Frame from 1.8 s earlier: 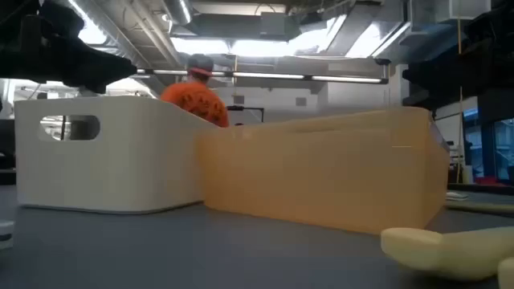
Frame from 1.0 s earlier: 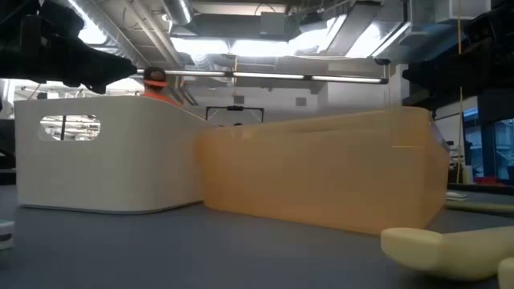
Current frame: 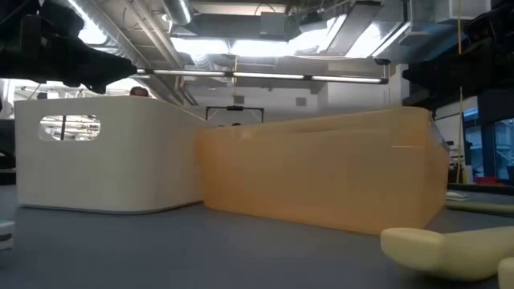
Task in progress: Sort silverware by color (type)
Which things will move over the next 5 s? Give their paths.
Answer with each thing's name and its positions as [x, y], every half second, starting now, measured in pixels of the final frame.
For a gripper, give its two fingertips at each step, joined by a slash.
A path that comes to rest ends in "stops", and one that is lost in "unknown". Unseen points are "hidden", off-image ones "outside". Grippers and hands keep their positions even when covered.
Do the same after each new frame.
robot's right gripper: [419, 66]/[406, 73] [419, 65]/[405, 72] [409, 47]/[401, 61] [410, 28]/[404, 44] [406, 24]/[403, 37] [393, 26]/[395, 34] [392, 25]/[395, 29] [368, 54]/[371, 55] [358, 125]/[359, 122] [355, 141]/[351, 139] [375, 164]/[364, 162]

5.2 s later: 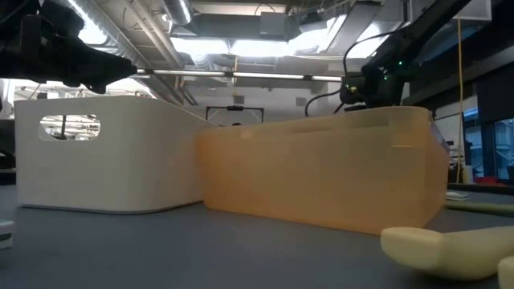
robot's right gripper: [376, 169]/[365, 168] [382, 180]/[366, 178] [386, 190]/[370, 189] [386, 190]/[371, 189] [381, 190]/[375, 190] [382, 190]/[376, 190] [386, 183]/[380, 183] [389, 165]/[383, 164] [387, 148]/[381, 146] [376, 122]/[371, 120] [340, 69]/[337, 67]

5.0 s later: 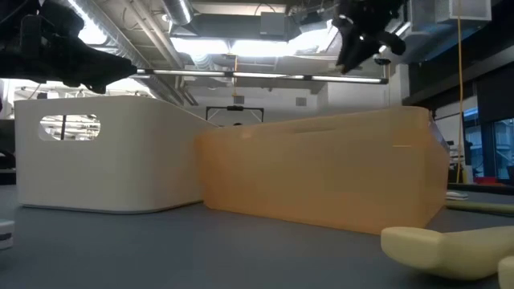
cream plastic utensil: [315, 75] [281, 94] [275, 126] hidden hidden hidden hidden hidden hidden hidden hidden
robot's left gripper: [137, 69]/[132, 64] [137, 69]/[132, 64] [137, 69]/[132, 64] [137, 69]/[132, 64] [137, 69]/[132, 64] [137, 69]/[132, 64] [137, 69]/[132, 64] [137, 69]/[132, 64] [139, 54]/[136, 48] [141, 36]/[140, 29] [178, 47]/[180, 44]
robot's right gripper: [340, 69]/[337, 67] [313, 88]/[309, 85] [294, 121]/[290, 119] [285, 125]/[280, 123] [278, 142]/[274, 141] [277, 153]/[272, 151] [276, 153]/[271, 151] [276, 153]/[266, 149] [279, 149]/[267, 144] [295, 100]/[283, 100] [323, 46]/[313, 51]

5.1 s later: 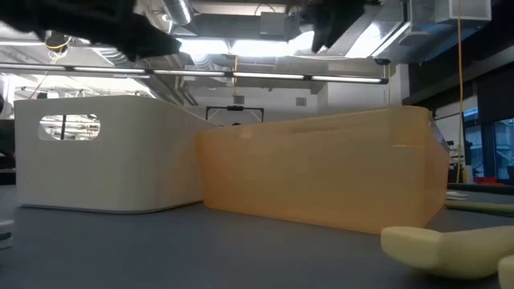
robot's left gripper: [184, 51]/[186, 48] [205, 84]/[205, 81] [181, 139]/[176, 137] [171, 169]/[163, 169] [175, 180]/[165, 181] [173, 187]/[162, 188] [169, 190]/[163, 190] [163, 190]/[159, 190] [157, 184]/[152, 184] [157, 173]/[153, 172] [155, 168]/[152, 169]
robot's right gripper: [329, 44]/[318, 49] [348, 63]/[339, 66] [347, 87]/[340, 90] [340, 84]/[334, 86] stops

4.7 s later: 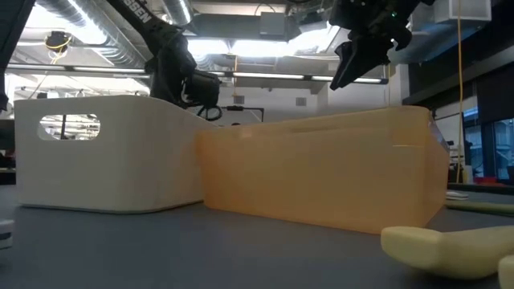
pale yellow plastic utensil: hidden hidden [226, 125] [261, 109] [296, 92] hidden hidden hidden hidden hidden hidden
robot's left gripper: [154, 171]/[151, 171] [164, 167]/[162, 168] [220, 122]/[220, 122] [272, 81]/[273, 79] [295, 90]/[297, 88] [281, 139]/[283, 138] [266, 159]/[269, 159] [264, 160]/[268, 160] [264, 160]/[269, 160] [264, 160]/[270, 159] [273, 149]/[279, 148]
robot's right gripper: [339, 83]/[333, 85] [339, 83]/[333, 85] [339, 83]/[333, 86] [359, 88]/[350, 91] [380, 72]/[370, 76] [389, 76]/[378, 79] stops

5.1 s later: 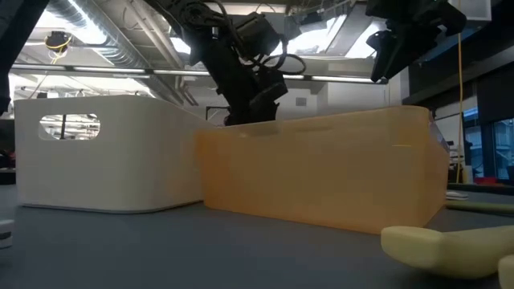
robot's left gripper: [274, 147]/[280, 146] [282, 135]/[288, 133] [267, 118]/[271, 116] [231, 52]/[235, 47] [157, 52]/[163, 49] [128, 109]/[136, 109] [114, 156]/[125, 156] [113, 173]/[126, 172] [112, 185]/[126, 183] [109, 186]/[123, 184] [105, 186]/[118, 185]

